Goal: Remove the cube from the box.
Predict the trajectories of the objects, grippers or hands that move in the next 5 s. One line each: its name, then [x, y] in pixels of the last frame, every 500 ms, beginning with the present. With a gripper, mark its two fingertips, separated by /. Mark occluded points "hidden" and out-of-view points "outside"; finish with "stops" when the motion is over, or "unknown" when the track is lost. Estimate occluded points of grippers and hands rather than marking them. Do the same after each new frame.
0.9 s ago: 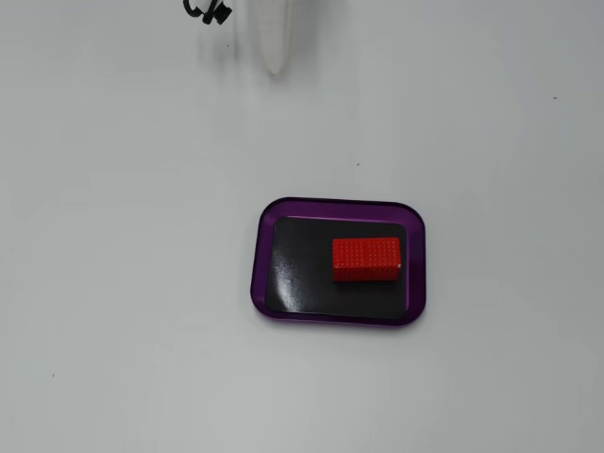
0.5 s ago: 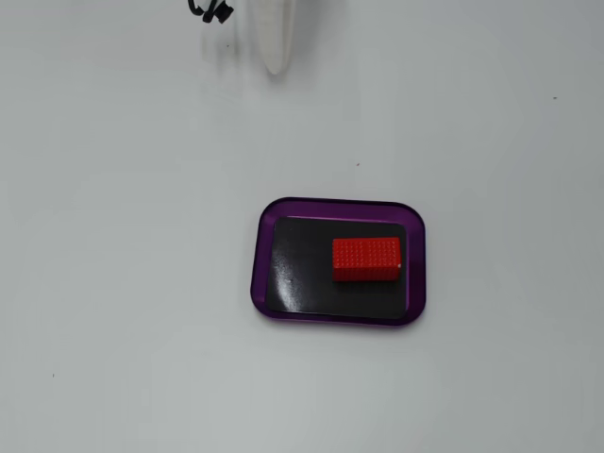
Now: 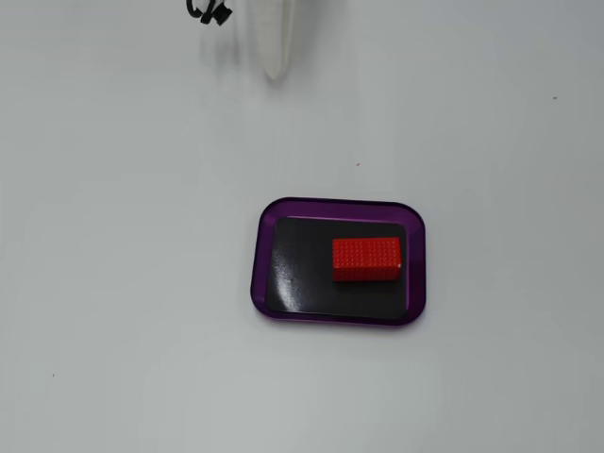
red block: [366, 260] [366, 260] [366, 260] [366, 260] [366, 259] [366, 259] [371, 198] [315, 117] [301, 87] [303, 103] [303, 106]
white robot gripper: [274, 77]/[275, 74] [257, 51]/[260, 48] [305, 139]/[304, 118] [353, 228]/[348, 188] [374, 269]/[367, 227] [376, 279]/[371, 246] [384, 223]/[379, 191] [325, 143]/[323, 114] [309, 108]/[308, 84] [310, 121]/[308, 98] [320, 81]/[317, 59]

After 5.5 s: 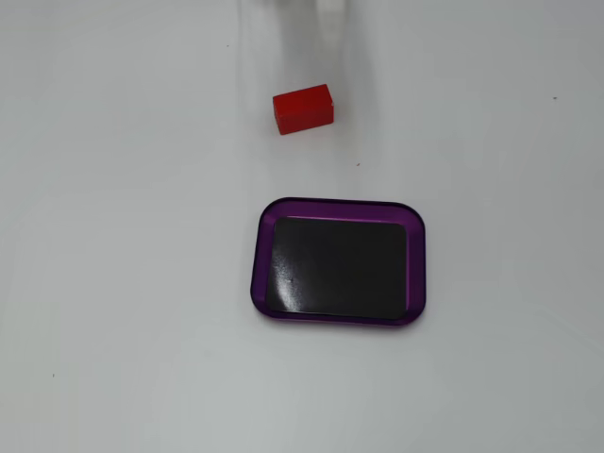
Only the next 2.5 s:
white robot gripper: [331, 42]/[327, 21] [305, 55]/[302, 40] [278, 68]/[278, 60] [259, 78]/[261, 75] stops

